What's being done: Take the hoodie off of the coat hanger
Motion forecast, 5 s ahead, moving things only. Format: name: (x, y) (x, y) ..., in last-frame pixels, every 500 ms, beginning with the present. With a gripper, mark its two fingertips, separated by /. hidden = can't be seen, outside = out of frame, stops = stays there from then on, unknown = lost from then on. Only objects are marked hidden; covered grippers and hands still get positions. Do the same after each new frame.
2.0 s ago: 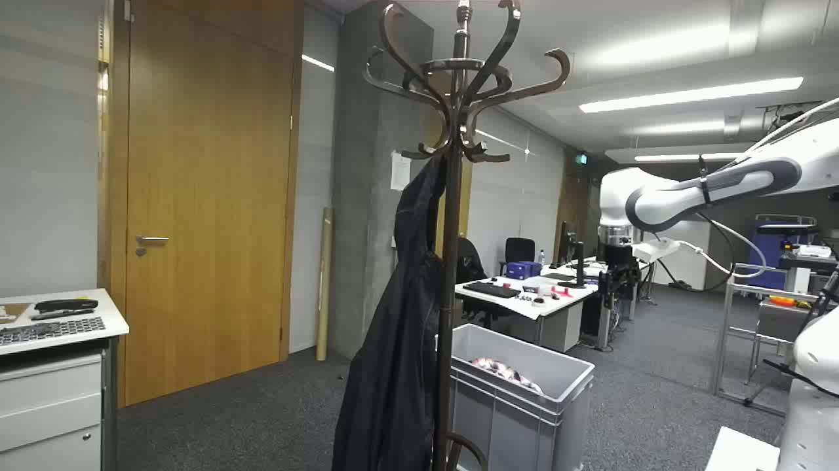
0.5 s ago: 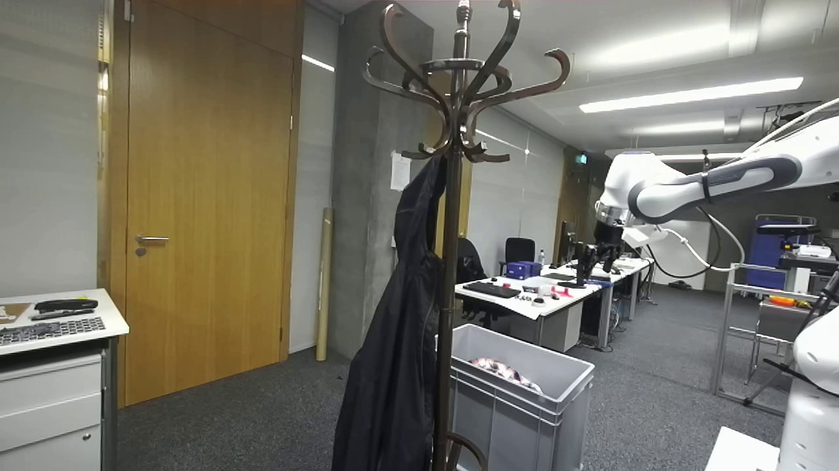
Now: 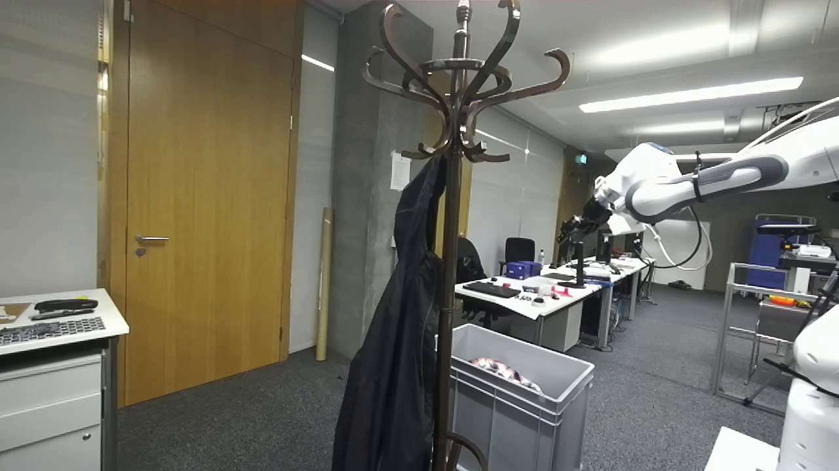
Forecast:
gripper: (576, 239)/(559, 242) (549, 219)/(535, 220) (549, 227)/(536, 228) (539, 213)/(527, 211) (530, 199)/(520, 197) (520, 186)/(513, 183) (516, 188)/(511, 185) (511, 195)/(507, 192) (510, 188)/(509, 185) (515, 177)/(516, 173) (510, 173)/(512, 171)

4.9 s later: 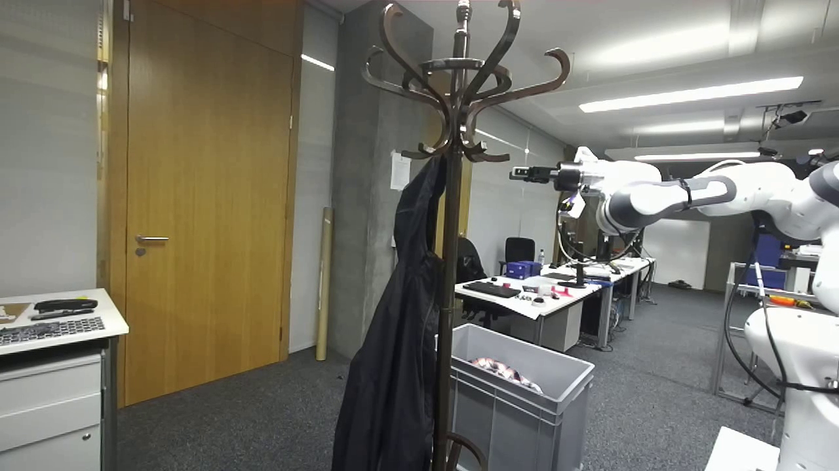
black hoodie: (396, 340) (396, 340) (396, 340) (396, 340) (396, 340) (396, 340) (396, 340) (398, 340) (410, 340) (422, 339) (432, 339)
gripper: (511, 174)/(513, 171) (504, 168)/(507, 168) (501, 163)/(503, 164) (491, 164)/(494, 166) (491, 161)/(495, 165) (494, 156)/(499, 161) (496, 153)/(502, 159) (495, 152)/(502, 158) (492, 151)/(500, 156) (487, 151)/(498, 157) (482, 155)/(496, 161)

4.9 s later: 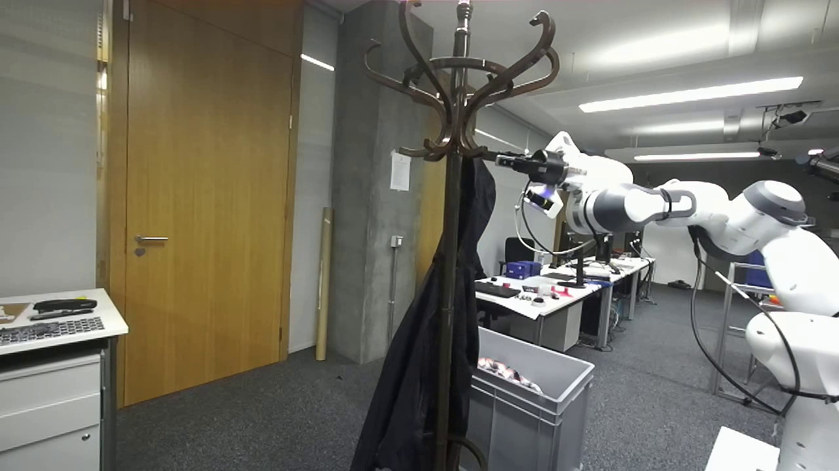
gripper: (484, 154)/(496, 159) (477, 161)/(493, 168) (471, 184)/(488, 193) (486, 201)/(503, 214) (512, 204)/(526, 222) (531, 201)/(540, 218) (531, 194)/(537, 208) (528, 188)/(528, 200) (521, 191)/(524, 201) (518, 191)/(523, 200) (511, 185)/(514, 194)

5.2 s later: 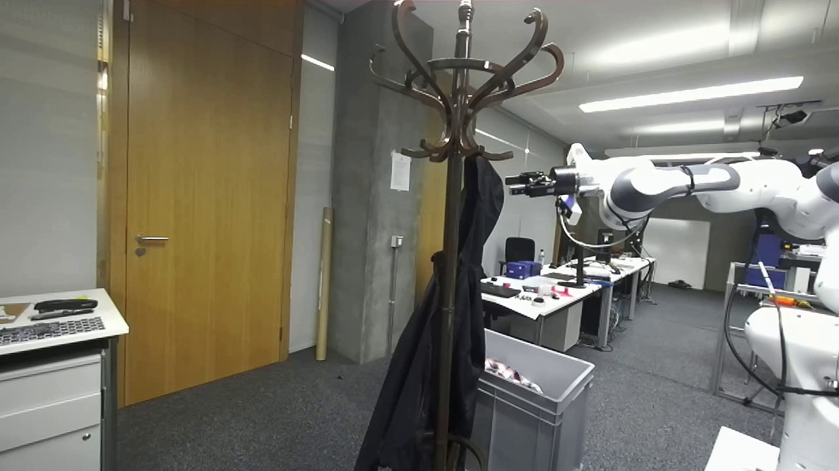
black hoodie: (435, 338) (435, 338) (435, 338) (435, 338) (435, 338) (436, 338) (438, 337) (445, 335) (455, 333) (459, 333) (464, 332)
gripper: (507, 181)/(510, 191) (499, 167)/(502, 177) (492, 160)/(495, 170) (494, 152)/(498, 163) (495, 149)/(500, 160) (494, 150)/(499, 160) (492, 151)/(497, 160) (487, 151)/(494, 160) (482, 152)/(491, 162) (473, 164)/(485, 174) (467, 179)/(480, 192)

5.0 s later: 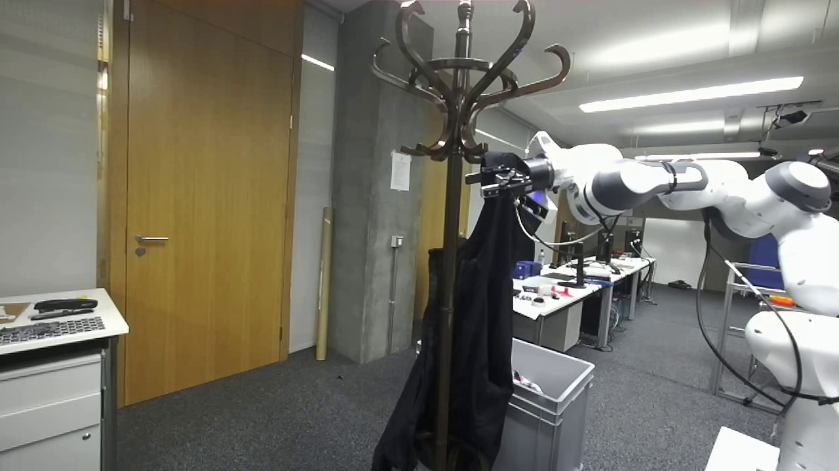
gripper: (467, 179)/(480, 192) (470, 204)/(483, 221) (500, 227)/(523, 244) (524, 221)/(544, 239) (553, 207)/(568, 224) (582, 188)/(591, 204) (592, 192)/(597, 206) (583, 170)/(584, 184) (569, 149)/(571, 159) (548, 149)/(557, 157) (531, 157)/(541, 164)

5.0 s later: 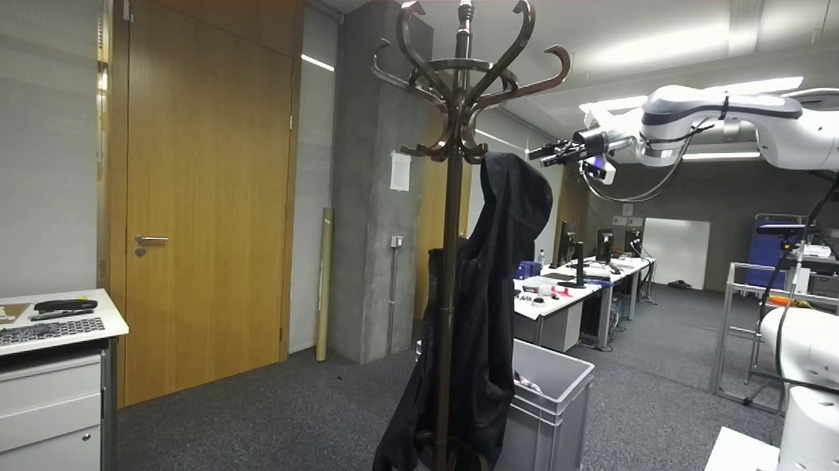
black hoodie: (469, 326) (469, 326) (469, 326) (476, 327) (492, 330) (522, 327) (578, 327) (583, 335) (577, 344) stops
gripper: (531, 157)/(541, 164) (512, 159)/(522, 166) (503, 164)/(508, 168) (516, 168)/(516, 168) (530, 168)/(530, 169) (552, 157)/(552, 157) (583, 141)/(583, 142) (586, 158)/(586, 158) (569, 182)/(568, 182) stops

